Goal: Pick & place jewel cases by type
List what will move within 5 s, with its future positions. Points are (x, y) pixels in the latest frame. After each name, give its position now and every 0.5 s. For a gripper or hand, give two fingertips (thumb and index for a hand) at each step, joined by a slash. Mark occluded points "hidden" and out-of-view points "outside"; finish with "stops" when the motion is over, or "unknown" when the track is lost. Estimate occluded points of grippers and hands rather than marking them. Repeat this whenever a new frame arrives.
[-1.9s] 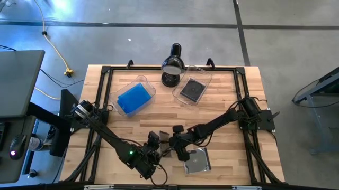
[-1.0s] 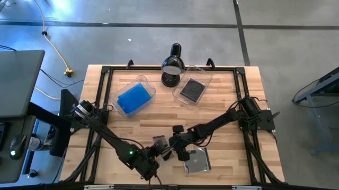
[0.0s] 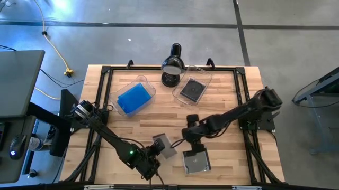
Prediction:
clear CD jewel case: (165, 146) (175, 127) (188, 104) (193, 93) stops
robot's left gripper: (162, 149)/(162, 150) (172, 131)/(172, 131) (187, 105)/(186, 106) (193, 93)/(193, 94) (193, 95)/(193, 97) (193, 91)/(192, 95) (191, 88)/(191, 95) (194, 98)/(193, 105) (163, 102)/(161, 109) (148, 125)/(147, 130) (174, 149)/(173, 153)
robot's right gripper: (187, 140)/(186, 132) (198, 118)/(199, 109) (206, 110)/(207, 102) (207, 110)/(208, 102) (207, 111)/(208, 102) (207, 111)/(208, 102) (207, 111)/(208, 102) (205, 119)/(205, 111) (200, 131)/(199, 123) (202, 151)/(202, 142) (216, 160)/(216, 152)

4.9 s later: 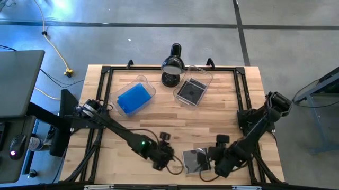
clear CD jewel case: (197, 160) (197, 160) (196, 160) (195, 159) (195, 157) (193, 156) (191, 156) (190, 156) (190, 156) (191, 156) (193, 156)
robot's left gripper: (169, 148)/(168, 152) (176, 150)/(175, 156) (179, 151)/(179, 158) (183, 154)/(183, 161) (182, 151)/(182, 158) (184, 157)/(181, 163) (184, 156)/(180, 161) (183, 159)/(179, 163) (180, 155)/(176, 159) (185, 154)/(181, 157) (190, 154)/(185, 157)
robot's right gripper: (214, 158)/(214, 150) (217, 161)/(216, 154) (214, 160)/(212, 152) (210, 161)/(208, 153) (209, 161)/(208, 153) (209, 161)/(207, 154) (207, 161)/(205, 154) (206, 160)/(205, 153) (204, 159)/(202, 152) stops

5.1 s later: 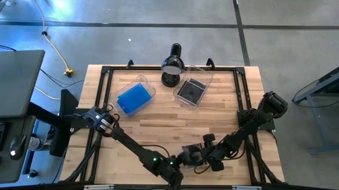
clear CD jewel case: (194, 156) (198, 156) (197, 155) (195, 154) (194, 154) (193, 148) (193, 120) (193, 93) stops
robot's left gripper: (191, 154)/(186, 157) (198, 155)/(192, 158) (198, 152)/(193, 155) (194, 154)/(192, 155) (191, 159)/(190, 159) (192, 149)/(191, 149) (193, 122)/(193, 122) (193, 93)/(193, 94) (192, 87)/(192, 88) (191, 92)/(190, 93) (191, 90)/(190, 95)
robot's right gripper: (204, 158)/(202, 150) (204, 158)/(202, 151) (200, 163)/(197, 155) (201, 162)/(198, 155) (201, 161)/(198, 153) (205, 155)/(202, 146) (214, 162)/(210, 153) (218, 164)/(214, 155) (215, 166)/(211, 157) stops

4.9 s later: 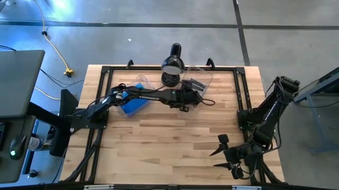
robot's left gripper: (191, 91)/(190, 95) (191, 96)/(190, 102) (183, 109)/(181, 115) (162, 131)/(161, 139) (135, 116)/(135, 125) (130, 114)/(130, 121) (129, 112)/(128, 118) (132, 113)/(131, 119) stops
robot's right gripper: (214, 166)/(211, 157) (214, 166)/(211, 157) (213, 164)/(210, 154) (220, 154)/(217, 144) (226, 135)/(223, 126) (227, 129)/(224, 121) (224, 126)/(223, 117) (223, 122)/(223, 114) (222, 120)/(222, 111) (217, 118)/(218, 110) (218, 114)/(219, 106)

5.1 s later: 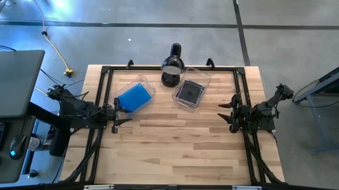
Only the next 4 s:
human hand: outside outside outside outside outside (0, 176)/(3, 169) (4, 162)/(9, 155) (8, 148)/(14, 140) (8, 148)/(14, 140)

